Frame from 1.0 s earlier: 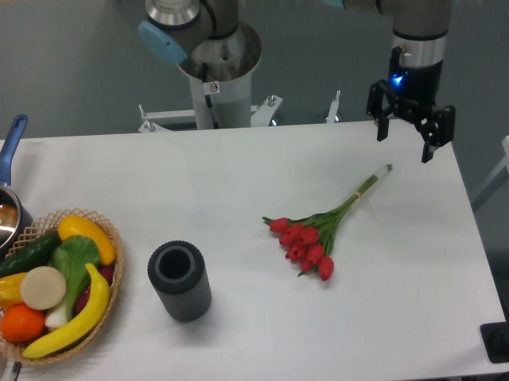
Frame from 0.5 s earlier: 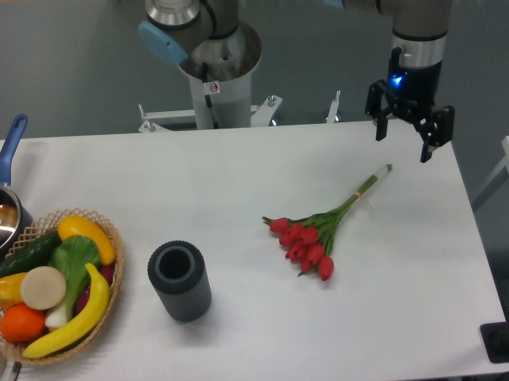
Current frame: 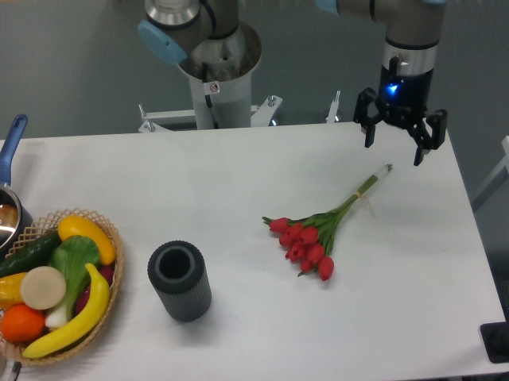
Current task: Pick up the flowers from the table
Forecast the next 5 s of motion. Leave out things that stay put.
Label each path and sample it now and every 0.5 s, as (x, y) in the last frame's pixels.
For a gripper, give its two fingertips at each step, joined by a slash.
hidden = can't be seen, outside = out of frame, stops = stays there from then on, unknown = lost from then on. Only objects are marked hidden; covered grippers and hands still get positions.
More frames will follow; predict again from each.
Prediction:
bunch of red tulips: (324, 225) (324, 225) (324, 225) (324, 225) (324, 225) (324, 225) (324, 225) (324, 224) (321, 222) (325, 222) (315, 218)
gripper: (415, 162)/(369, 146) (411, 173)/(363, 160) (396, 196)/(351, 181) (383, 207)/(345, 188) (373, 217)/(338, 195) (359, 221)/(328, 197) (351, 217)/(323, 194) (346, 215)/(329, 201) (343, 212)/(334, 206) (344, 211)/(338, 207) (340, 213)/(332, 209)

